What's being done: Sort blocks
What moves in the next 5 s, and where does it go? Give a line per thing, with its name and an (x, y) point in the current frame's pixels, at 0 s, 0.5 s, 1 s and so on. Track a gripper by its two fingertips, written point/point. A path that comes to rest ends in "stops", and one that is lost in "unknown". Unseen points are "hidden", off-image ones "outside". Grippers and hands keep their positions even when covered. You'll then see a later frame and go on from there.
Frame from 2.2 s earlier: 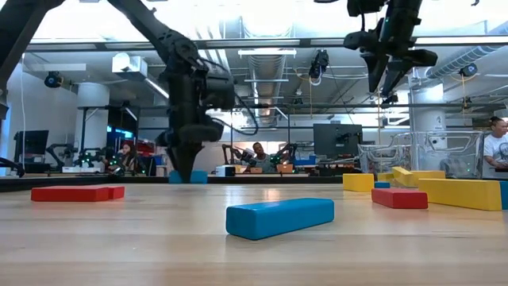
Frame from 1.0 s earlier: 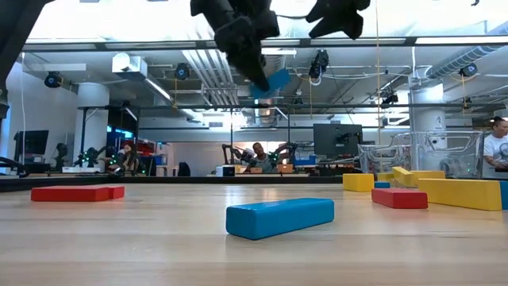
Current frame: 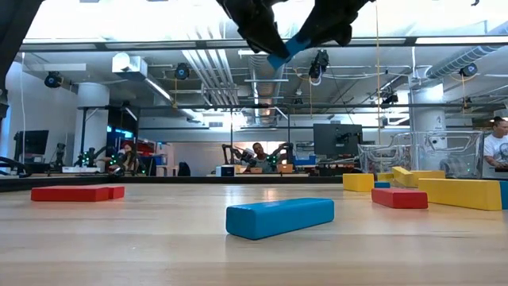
blue wooden block: (289, 50) (335, 38) (381, 27) (418, 17) hidden hidden hidden hidden hidden hidden hidden
left gripper: (286, 59)/(286, 54) (282, 64)/(283, 57) (278, 70)/(280, 60) (273, 75)/(277, 63) (267, 78)/(272, 66) (264, 80)/(270, 67) stops
right gripper: (302, 48)/(298, 41) (345, 32)/(340, 26) (388, 15)/(382, 12) (422, 2)/(416, 0) outside outside outside outside outside outside outside

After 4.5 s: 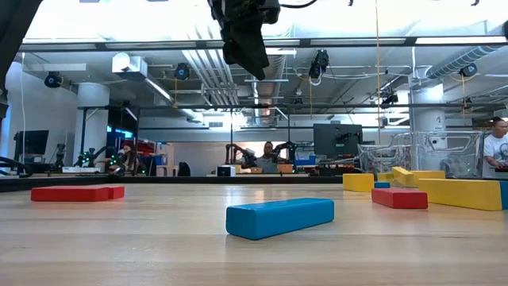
red wooden block: (92, 191) (92, 191) (92, 191) (92, 191) (92, 191) (92, 191) (92, 191) (92, 191) (97, 191) (113, 191) (113, 191)
left gripper: (262, 81)/(268, 68) (262, 81)/(268, 68) (262, 81)/(268, 68) (244, 73)/(248, 64) (216, 65)/(219, 61) (163, 77)/(166, 74) (98, 139)/(102, 138) (93, 172)/(97, 171) (99, 185)/(104, 184) (122, 173)/(130, 172) (111, 174)/(130, 173)
right gripper: outside outside outside outside (400, 42)/(395, 40) (345, 36)/(341, 32) (321, 48)/(317, 44) (308, 45)/(304, 40) stops

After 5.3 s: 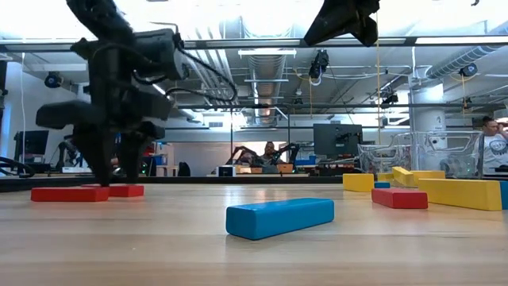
red wooden block: (113, 191) (115, 190) (129, 159) (116, 78) (61, 6) hidden hidden hidden hidden hidden hidden
left gripper: (105, 187)/(132, 185) (107, 196)/(127, 193) (125, 163)/(138, 160) (115, 77)/(128, 80) (60, 6)/(79, 21) outside outside outside outside (62, 50)/(65, 46) (109, 57)/(117, 49)
right gripper: (308, 46)/(304, 41) (308, 46)/(304, 42) (309, 48)/(305, 43) (311, 52)/(307, 47) (313, 57)/(309, 52) (313, 58)/(309, 54) (312, 56)/(308, 51) (311, 56)/(307, 51) (311, 56)/(307, 51) (305, 54)/(301, 48) (320, 76)/(318, 72)

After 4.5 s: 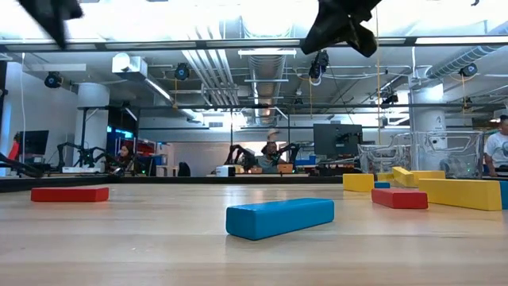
yellow wooden block: (358, 183) (358, 183) (358, 183) (358, 183) (358, 183) (358, 183) (355, 183) (350, 183) (345, 183) (331, 160) (332, 121)
left gripper: (62, 50)/(65, 46) (109, 57)/(117, 49) (157, 64)/(169, 52) (194, 69)/(211, 55) stops
right gripper: (305, 54)/(301, 48) (320, 76)/(318, 72) (334, 98)/(336, 95) (346, 120)/(351, 118) (343, 143)/(356, 140) (341, 166)/(361, 162) (338, 177)/(361, 174) (336, 180)/(356, 178) (333, 184)/(352, 183) (320, 161)/(339, 160) (322, 122)/(337, 120)

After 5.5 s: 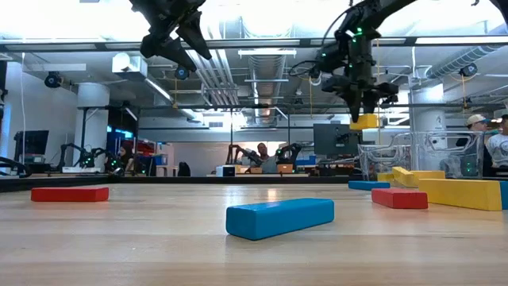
yellow wooden block: (364, 122) (387, 128) (393, 133) (389, 145) (385, 160) (380, 174) stops
left gripper: (195, 71)/(210, 59) (195, 71)/(210, 59) (195, 71)/(210, 59) (197, 71)/(211, 56) (198, 70)/(211, 52) (200, 69)/(211, 48) (197, 65)/(207, 39) (197, 64)/(208, 37) (198, 65)/(210, 39) stops
right gripper: (355, 123)/(369, 121) (379, 130)/(392, 128) (383, 133)/(398, 131) (372, 112)/(382, 109) (357, 84)/(362, 81) (342, 57)/(341, 52) (334, 36)/(331, 32) (354, 43)/(350, 39) (347, 82)/(348, 78) (339, 124)/(350, 121) (341, 156)/(358, 150)

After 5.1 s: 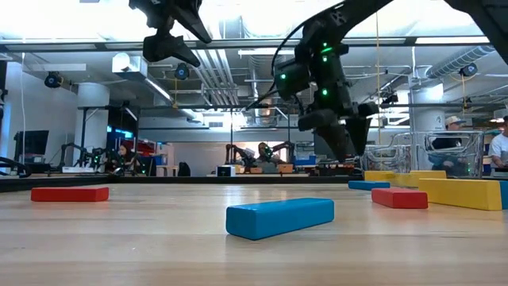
flat blue wooden block: (369, 186) (369, 186) (368, 186) (365, 186) (361, 186) (355, 187) (344, 179) (338, 141) (398, 48) hidden hidden
right gripper: (342, 162)/(360, 156) (349, 180)/(366, 172) (348, 188)/(366, 180) (344, 185)/(364, 179) (343, 183)/(365, 177) (344, 191)/(365, 188) (343, 184)/(356, 180) (339, 145)/(350, 141) (414, 52)/(399, 43) outside outside

